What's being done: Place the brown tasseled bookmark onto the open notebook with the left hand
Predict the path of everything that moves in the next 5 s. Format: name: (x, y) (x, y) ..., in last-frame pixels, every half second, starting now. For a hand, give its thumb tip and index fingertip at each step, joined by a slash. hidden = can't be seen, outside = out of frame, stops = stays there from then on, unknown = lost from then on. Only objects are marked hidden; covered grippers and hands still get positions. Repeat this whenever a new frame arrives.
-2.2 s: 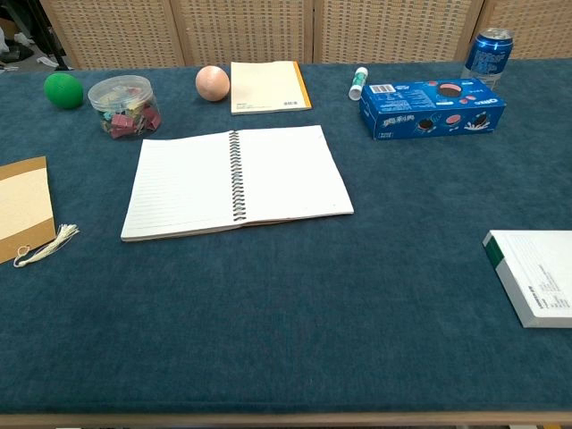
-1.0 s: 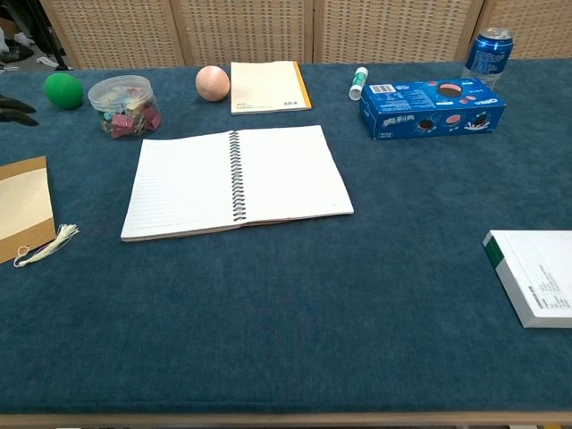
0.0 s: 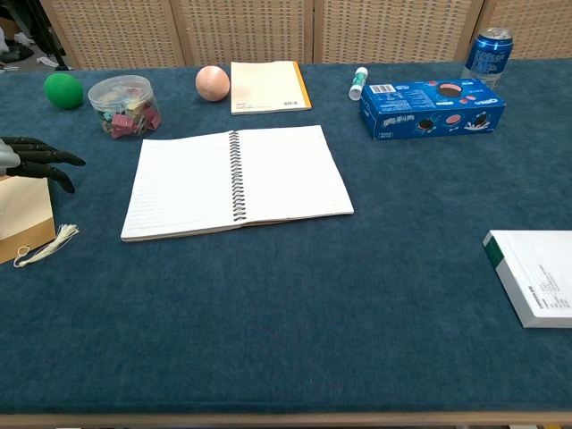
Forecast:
brown tasseled bookmark: (20, 208) (20, 208) (19, 208) (18, 198) (45, 160) (135, 103) (236, 92) (316, 114) (283, 155) (270, 178) (270, 173)
left robot hand: (0, 215)/(73, 192) (0, 220)/(61, 204) (0, 221)/(53, 207) (0, 214)/(51, 198) (22, 181)/(76, 159) (109, 129)/(164, 101) (207, 118)/(266, 90) (283, 141)/(348, 110) (256, 175)/(311, 151) (245, 199)/(296, 177) (246, 193)/(294, 172)

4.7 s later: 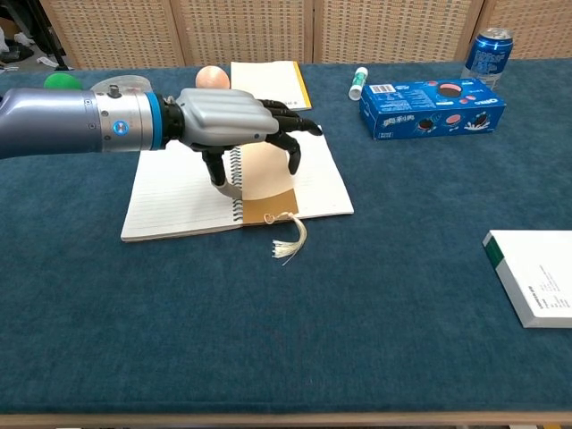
brown tasseled bookmark: (267, 174) (271, 172) (270, 171) (272, 171) (280, 170) (280, 170) (280, 170) (280, 170) (279, 170) (275, 171) (271, 171)
left robot hand: (242, 196)/(292, 174) (247, 192)/(295, 171) (247, 190)/(294, 170) (249, 188)/(297, 169) (260, 183)/(315, 159) (271, 188)/(328, 160) (264, 214)/(324, 184) (252, 243)/(314, 213) (241, 260)/(304, 233) (233, 264)/(296, 239) (229, 263)/(293, 238)

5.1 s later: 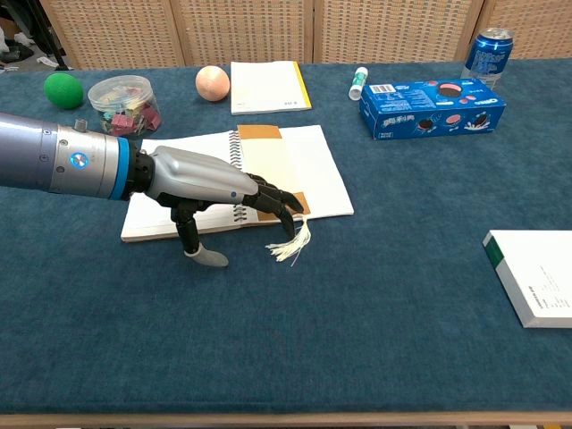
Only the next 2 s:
left robot hand: (228, 263)/(292, 238) (223, 265)/(289, 240) (224, 260)/(290, 232) (191, 212)/(266, 157) (74, 154)/(119, 43)

